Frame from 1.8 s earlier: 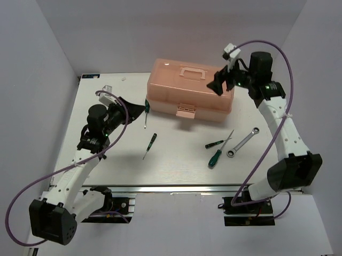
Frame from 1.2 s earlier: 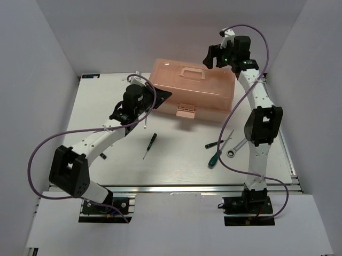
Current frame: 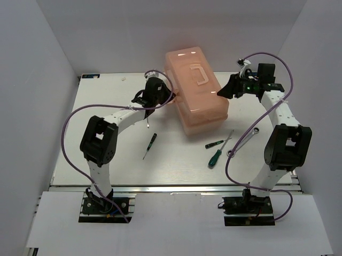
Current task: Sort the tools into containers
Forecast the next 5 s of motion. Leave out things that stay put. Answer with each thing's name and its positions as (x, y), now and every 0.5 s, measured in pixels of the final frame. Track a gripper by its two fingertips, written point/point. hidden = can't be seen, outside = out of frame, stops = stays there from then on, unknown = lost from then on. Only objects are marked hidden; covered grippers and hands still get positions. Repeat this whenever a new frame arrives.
pink plastic toolbox: (196, 91) (193, 94) (188, 97) (185, 98) (183, 99) (186, 98) (188, 98) (189, 98) (189, 98) (189, 98) (191, 98)
robot's left gripper: (175, 94)/(175, 94) (184, 39)/(191, 38) (192, 77)/(201, 74) (191, 84)/(200, 80) (192, 87)/(202, 86) (196, 87)/(203, 84) (197, 86)/(202, 82) (198, 86)/(202, 82) (198, 86)/(202, 82) (189, 83)/(195, 78) (148, 91)/(153, 87)
robot's right gripper: (217, 94)/(222, 92) (212, 102)/(217, 100) (205, 109)/(212, 105) (196, 114)/(203, 110) (194, 118)/(203, 112) (209, 110)/(218, 107) (207, 85)/(213, 86) (199, 78)/(204, 80) (194, 78)/(198, 80) (192, 79)/(194, 80) (196, 77)/(197, 78)

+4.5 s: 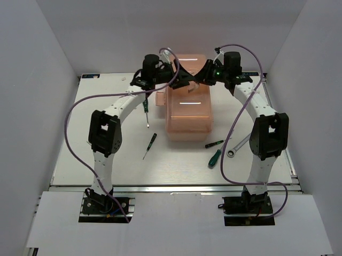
pink plastic toolbox: (189, 98) (191, 98) (193, 97) (199, 94) (209, 93) (214, 95) stops
robot's left gripper: (189, 83)/(195, 78) (148, 91)/(154, 87) (155, 107)/(161, 102) (165, 103)/(165, 103) (164, 103)/(165, 102) (161, 102)/(162, 100) (161, 102)/(163, 97) (153, 99)/(157, 94) (144, 112)/(144, 112) (136, 139)/(142, 136) (137, 140)/(144, 138)
robot's right gripper: (192, 79)/(194, 80) (196, 77)/(197, 78) (198, 74)/(200, 75) (217, 68)/(218, 69) (247, 71)/(248, 72) (253, 70)/(258, 73) (255, 66)/(264, 65) (229, 87)/(234, 71) (207, 138)/(205, 131) (215, 165)/(208, 154) (210, 165)/(204, 155)

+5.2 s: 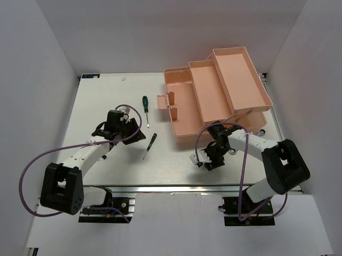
large green screwdriver: (219, 155) (211, 152) (186, 130) (189, 106) (187, 108) (185, 115) stops
medium green screwdriver: (146, 111) (146, 111) (146, 111) (146, 111) (145, 111) (144, 113) (143, 111) (147, 93) (182, 100) hidden hidden
silver ring wrench: (247, 141) (254, 147) stops
robot's left gripper: (139, 139)/(145, 137) (138, 127)/(145, 125) (140, 103)/(147, 101) (140, 101)/(147, 100) (139, 103)/(144, 102) (138, 106)/(145, 105) (134, 111)/(140, 110) (145, 81)/(150, 79) (181, 90)/(186, 89) (177, 78)/(184, 76) (136, 106)/(146, 103)
robot's right gripper: (211, 168)/(205, 160) (202, 164)/(199, 159) (170, 132)/(167, 126) (180, 82)/(183, 81) (180, 89)/(187, 87) (188, 81)/(197, 74) (203, 81)/(213, 74) (224, 84)/(225, 84) (247, 102)/(251, 101) (257, 130)/(261, 130) (253, 146)/(262, 148)

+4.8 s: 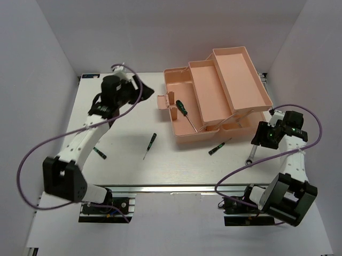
silver ring wrench: (255, 147) (255, 147) (255, 147) (257, 147) (255, 149) (251, 149) (254, 147) (262, 138) (265, 117) (255, 79) (242, 69)
robot's left gripper: (144, 94)/(154, 91) (133, 120)/(144, 117) (135, 119)/(146, 116) (133, 117)/(144, 113) (130, 117)/(141, 113) (130, 116)/(141, 112) (131, 116)/(142, 112) (133, 114)/(143, 111) (135, 113)/(145, 110) (136, 114)/(146, 110) (135, 118)/(145, 115)
robot's right gripper: (252, 142)/(262, 145) (256, 146)/(264, 147) (252, 145)/(261, 148) (258, 145)/(262, 146) (257, 144)/(259, 146) (251, 145)/(253, 147) (253, 143)/(255, 145) (262, 136)/(264, 138) (268, 116)/(270, 117) (259, 76)/(261, 77) (239, 68)/(244, 69)

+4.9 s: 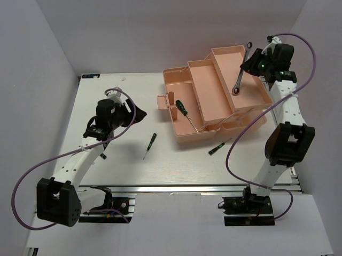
silver ring wrench: (243, 68) (238, 79) stops
small black-green precision screwdriver: (150, 146) (150, 146) (149, 146) (149, 144) (177, 115) (204, 98) (209, 102) stops
small black-green precision screwdriver: (219, 147) (219, 147) (219, 147) (219, 147) (219, 147) (219, 147) (219, 147) hidden (215, 151) (211, 142) (211, 111)
robot's left gripper: (135, 116)/(146, 113) (144, 134)/(154, 133) (149, 136)/(157, 137) (149, 138)/(151, 138) (174, 99)/(176, 99) (208, 84)/(210, 83) (199, 82)/(206, 79) (112, 118)/(122, 111) (98, 146)/(109, 136) (94, 152)/(103, 142) (91, 155)/(101, 145)
robot's right gripper: (242, 65)/(245, 66) (236, 64)/(247, 61) (230, 81)/(237, 76) (227, 88)/(237, 80) (220, 104)/(220, 104) (218, 124)/(221, 116) (221, 152)/(217, 140) (218, 157)/(212, 150) (217, 153)/(214, 150) (211, 157)/(210, 155) (193, 104)/(194, 103)

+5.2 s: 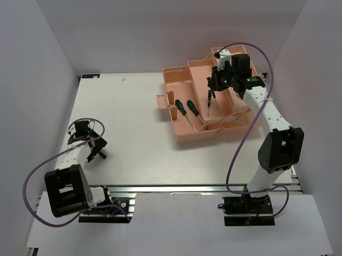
silver ring wrench: (238, 79) (238, 79) (238, 79) (238, 79) (238, 79) (238, 79) (237, 79) (235, 75) (236, 76) (237, 76) (230, 77)
small black-green precision screwdriver: (212, 92) (214, 103) (206, 107) (206, 107) (206, 107) (206, 107) (206, 107) (207, 105) (207, 105) (207, 105) (204, 106)
small black-green precision screwdriver: (97, 151) (98, 150) (106, 140) (148, 103) (206, 84) (217, 96) hidden (225, 91) (225, 91) (226, 92) hidden
robot's left gripper: (92, 157)/(102, 147) (95, 157)/(103, 149) (101, 147)/(102, 146) (152, 94)/(153, 93) (208, 87)/(209, 86) (202, 83)/(205, 81) (147, 109)/(153, 106) (147, 117)/(153, 113) (147, 116)/(153, 111) (148, 116)/(153, 111) (155, 108)/(160, 104)
robot's right gripper: (209, 85)/(210, 84) (208, 87)/(220, 83) (220, 80)/(234, 75) (245, 79)/(249, 79) (257, 88)/(266, 88) (271, 104)/(283, 106) (259, 118)/(268, 118) (259, 114)/(266, 114) (260, 112)/(264, 115) (262, 112)/(264, 112) (269, 104)/(271, 104)

